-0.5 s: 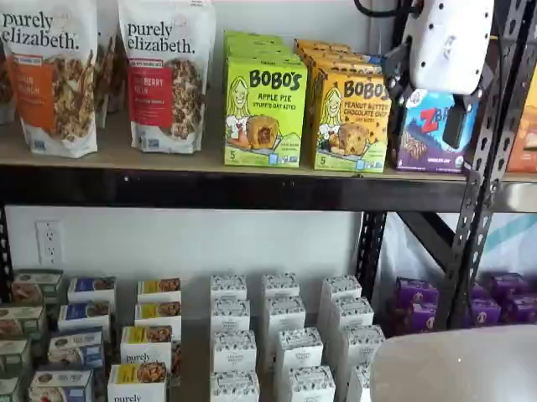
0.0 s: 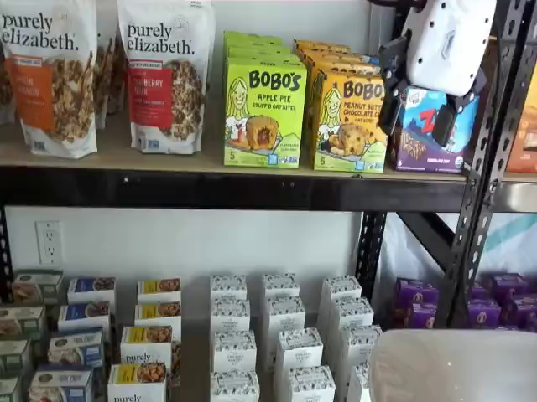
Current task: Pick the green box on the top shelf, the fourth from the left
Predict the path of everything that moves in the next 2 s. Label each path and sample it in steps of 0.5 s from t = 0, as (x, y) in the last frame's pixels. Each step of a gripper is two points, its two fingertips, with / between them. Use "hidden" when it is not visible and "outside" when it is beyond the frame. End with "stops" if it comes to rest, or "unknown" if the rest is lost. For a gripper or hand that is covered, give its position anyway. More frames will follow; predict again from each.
white gripper with black fingers: (388, 134)/(441, 145) (380, 129)/(433, 140) (358, 111)/(411, 120) (331, 92)/(383, 100) (303, 78)/(354, 85)

